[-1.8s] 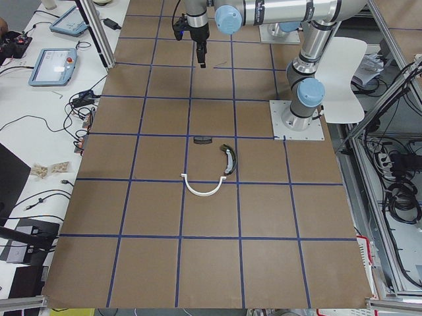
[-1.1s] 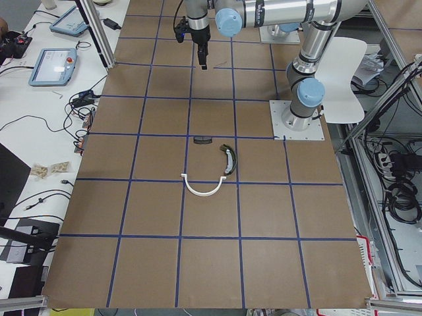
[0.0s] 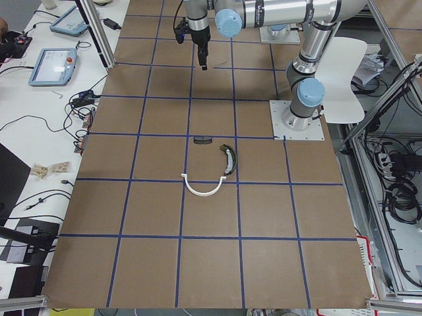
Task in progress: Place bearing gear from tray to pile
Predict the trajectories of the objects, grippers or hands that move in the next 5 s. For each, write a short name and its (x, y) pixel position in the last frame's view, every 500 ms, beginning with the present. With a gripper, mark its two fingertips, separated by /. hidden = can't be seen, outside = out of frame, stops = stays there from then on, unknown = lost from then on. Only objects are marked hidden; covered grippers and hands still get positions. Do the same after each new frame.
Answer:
robot's right gripper: outside outside outside outside outside outside outside outside (199, 25)/(199, 24) (202, 54)/(202, 53) (206, 67)/(206, 65)

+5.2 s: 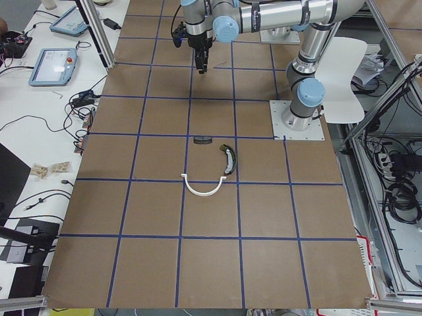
robot's left gripper: (202, 74)/(203, 61) (200, 75)/(201, 62) (199, 69)/(201, 57) (199, 63)/(202, 50) (199, 68)/(202, 55) (200, 72)/(204, 60) (203, 73)/(205, 65) (204, 74)/(206, 69) (203, 71)/(204, 68) (188, 80)/(189, 77) (181, 117)/(181, 113)
robot's right gripper: (206, 68)/(206, 64) (199, 52)/(199, 43) (194, 15)/(193, 6) outside outside outside outside outside outside outside outside

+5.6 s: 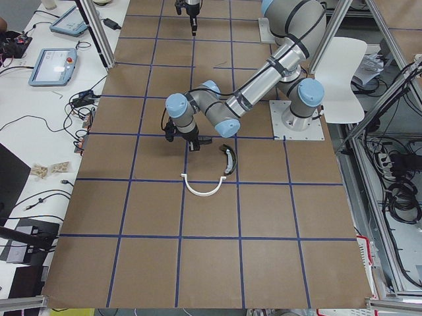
small black bearing gear: (194, 34) (199, 51) (205, 68) hidden hidden (206, 71) (206, 71) (206, 71) (206, 71) (206, 71) hidden
robot's left gripper: (197, 149)/(197, 145) (204, 151)/(204, 147) (205, 152)/(204, 148) (197, 151)/(197, 135) (182, 116)/(185, 102) (188, 85)/(191, 73) (197, 74)/(200, 64) (202, 73)/(204, 63) (205, 76)/(207, 66) (206, 76)/(207, 70) (204, 73)/(205, 70)
robot's right gripper: (194, 33)/(194, 31) (204, 62)/(203, 60) (206, 70)/(206, 67) (196, 52)/(196, 43) (195, 7)/outside outside outside outside outside stops

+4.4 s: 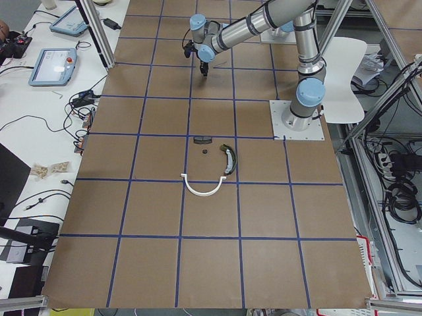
small black bearing gear: (206, 71) hidden hidden hidden hidden hidden hidden hidden (204, 155) stops
robot's left gripper: (206, 76)/(207, 68) (206, 74)/(206, 71) (196, 75)/(197, 72) (186, 103)/(186, 99) (190, 140)/(190, 136) (201, 154)/(201, 150) (205, 155)/(205, 151) (206, 156)/(206, 151) (205, 159)/(205, 147) (191, 143)/(193, 126) (181, 99)/(185, 84)

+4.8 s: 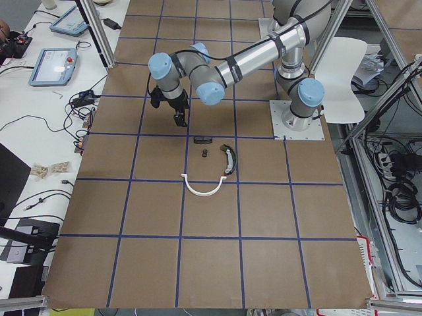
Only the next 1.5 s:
robot's left gripper: (183, 118)/(186, 102) (184, 79)/(189, 65) (192, 63)/(196, 50) (203, 61)/(206, 48)

